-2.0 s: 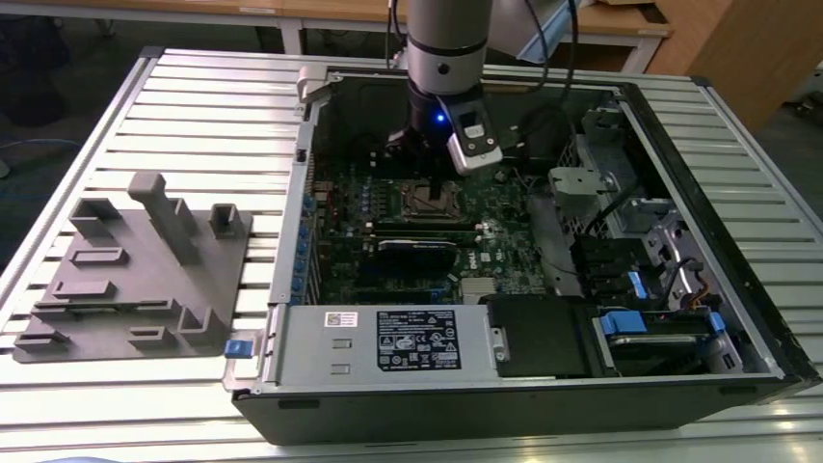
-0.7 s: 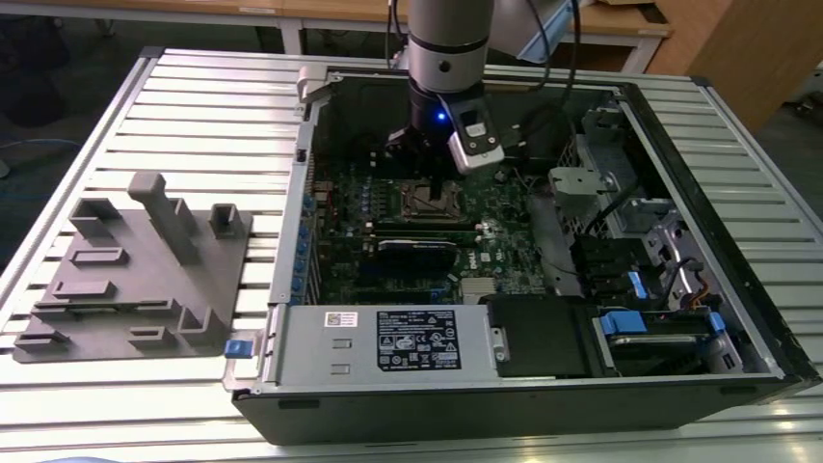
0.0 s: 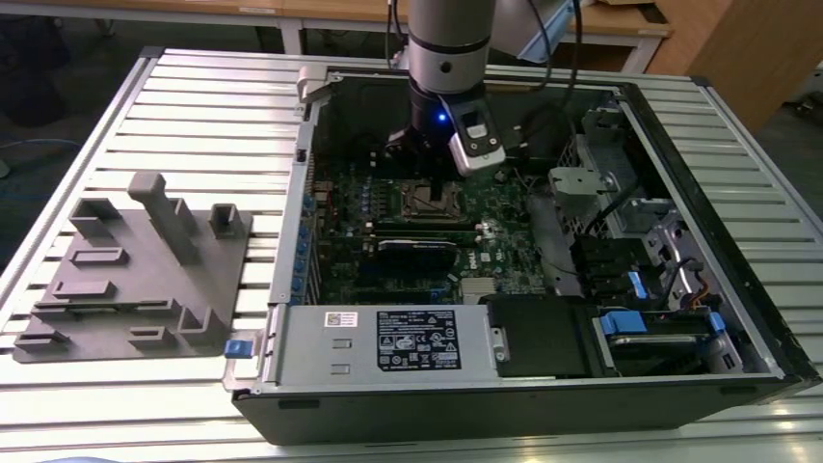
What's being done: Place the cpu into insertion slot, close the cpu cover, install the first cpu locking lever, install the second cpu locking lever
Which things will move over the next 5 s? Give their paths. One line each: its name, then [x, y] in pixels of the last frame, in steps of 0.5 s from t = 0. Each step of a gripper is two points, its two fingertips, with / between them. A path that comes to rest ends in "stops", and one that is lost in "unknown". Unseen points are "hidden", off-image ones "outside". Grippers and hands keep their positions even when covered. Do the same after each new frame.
gripper: [438, 204]/[438, 204] [439, 206]/[438, 206] [439, 208]/[438, 208] [439, 208]/[438, 208] [437, 208]/[436, 208] [435, 208]/[434, 208] [431, 208]/[431, 208] [428, 208]/[427, 208] [425, 209]/[424, 209] stops

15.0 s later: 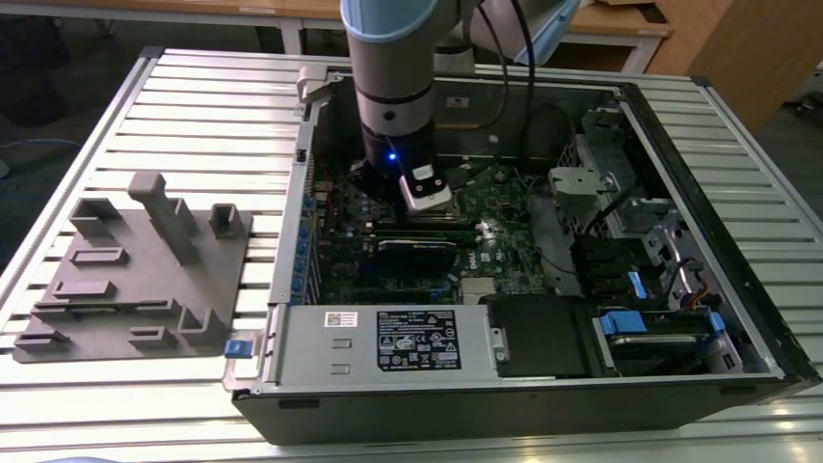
gripper: [405, 225]/[404, 225] [403, 224]/[403, 224] [402, 224]/[402, 224] [401, 225]/[401, 225] [401, 223]/[401, 223] [402, 216]/[401, 216] [402, 212]/[402, 212] [404, 212]/[404, 212] [415, 212]/[414, 212] [426, 212]/[426, 212] [431, 212]/[431, 212]

